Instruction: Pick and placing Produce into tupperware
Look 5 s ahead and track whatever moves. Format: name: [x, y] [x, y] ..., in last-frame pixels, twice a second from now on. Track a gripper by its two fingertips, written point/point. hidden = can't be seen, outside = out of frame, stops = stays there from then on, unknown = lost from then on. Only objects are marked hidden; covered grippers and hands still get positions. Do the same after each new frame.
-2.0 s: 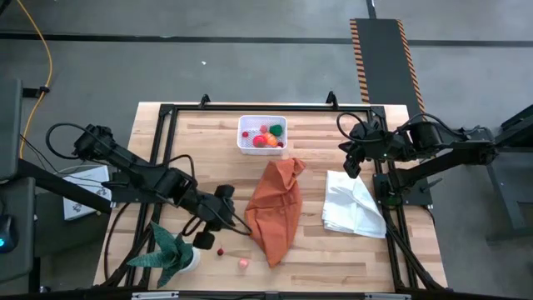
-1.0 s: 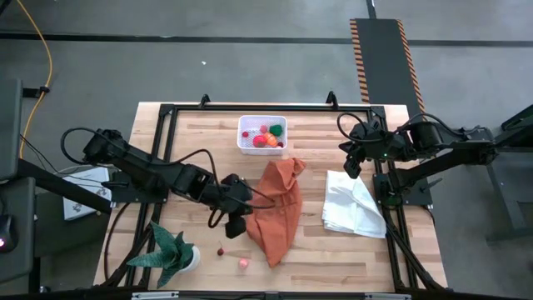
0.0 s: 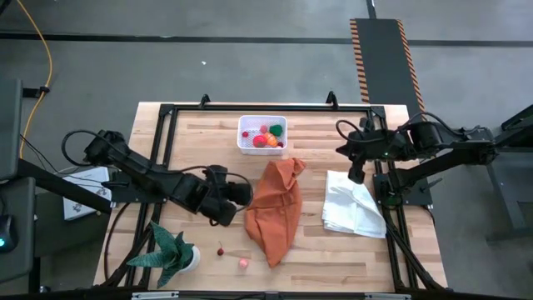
robot's left gripper: [241, 186]/[241, 186] [238, 188]/[238, 188] [247, 198]/[247, 198] [237, 224]/[237, 224] [249, 228]/[249, 228] [255, 240]/[255, 240] [246, 260]/[246, 260] [242, 266]/[242, 266] [235, 263]/[244, 265] [238, 264]/[246, 267] [240, 264]/[249, 266]

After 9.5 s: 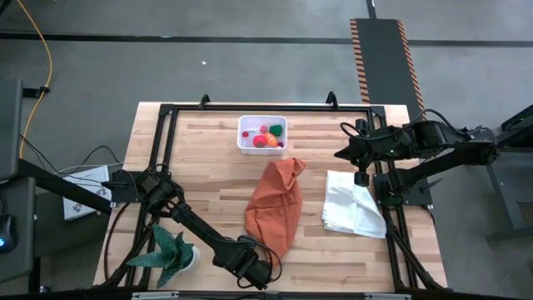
robot's left gripper: [240, 266]/[250, 270] [241, 266]/[248, 269] [241, 266]/[248, 269] [242, 270]/[250, 273] [242, 263]/[250, 266] [248, 250]/[255, 253] [250, 236]/[257, 240] [245, 211]/[252, 215] [237, 182]/[244, 186] [238, 148]/[244, 152] [235, 129]/[239, 134]
robot's right gripper: [335, 156]/[335, 156] [335, 156]/[335, 156] [335, 156]/[335, 156] [335, 156]/[335, 156] [334, 155]/[334, 155] [334, 155]/[334, 155] [334, 156]/[334, 156] [334, 155]/[334, 155] [332, 154]/[332, 154] [330, 146]/[330, 146] [331, 140]/[331, 140]

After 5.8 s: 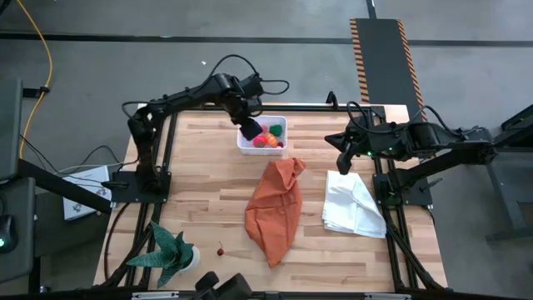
robot's left gripper: [247, 127]/[250, 131] [253, 130]/[256, 135] [251, 132]/[254, 137] [249, 130]/[254, 137] [246, 129]/[251, 135] [247, 125]/[247, 125] [247, 132]/[247, 132] [215, 152]/[215, 152] [205, 178]/[205, 178] [205, 197]/[205, 197] [204, 202]/[204, 202]
robot's right gripper: [325, 138]/[325, 138] [322, 140]/[322, 140] [322, 140]/[322, 140] [322, 139]/[322, 139] [322, 139]/[322, 139] [323, 139]/[323, 139] [322, 145]/[322, 145] [323, 150]/[323, 150] stops

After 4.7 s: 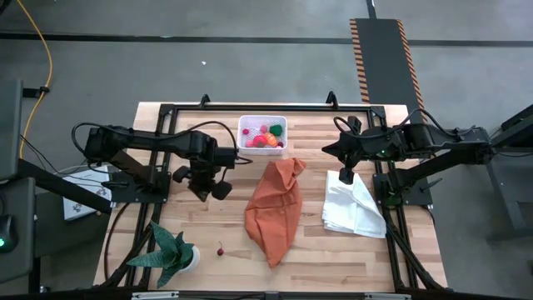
robot's left gripper: [204, 201]/[204, 201] [212, 203]/[212, 203] [221, 208]/[221, 208] [231, 204]/[231, 204] [241, 225]/[241, 225] [270, 233]/[270, 233] [260, 244]/[260, 244] [255, 258]/[255, 258] [266, 279]/[266, 279] [267, 274]/[267, 274] [285, 228]/[285, 228]
robot's right gripper: [322, 150]/[322, 150] [322, 150]/[322, 150] [323, 156]/[323, 156] [323, 160]/[323, 160] [324, 162]/[324, 162] [324, 162]/[324, 162] [325, 163]/[325, 163] [325, 163]/[325, 163] [325, 163]/[325, 163] [324, 162]/[324, 162] [321, 161]/[321, 161]

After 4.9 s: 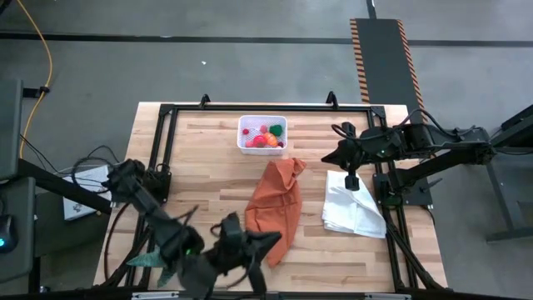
robot's left gripper: [281, 234]/[281, 234] [292, 219]/[296, 225] [290, 212]/[295, 222] [290, 213]/[295, 223] [290, 213]/[295, 223] [293, 220]/[294, 221] [294, 221]/[294, 222] [294, 223]/[294, 223] [294, 223]/[294, 223] [293, 218]/[293, 220] [284, 216]/[285, 218]

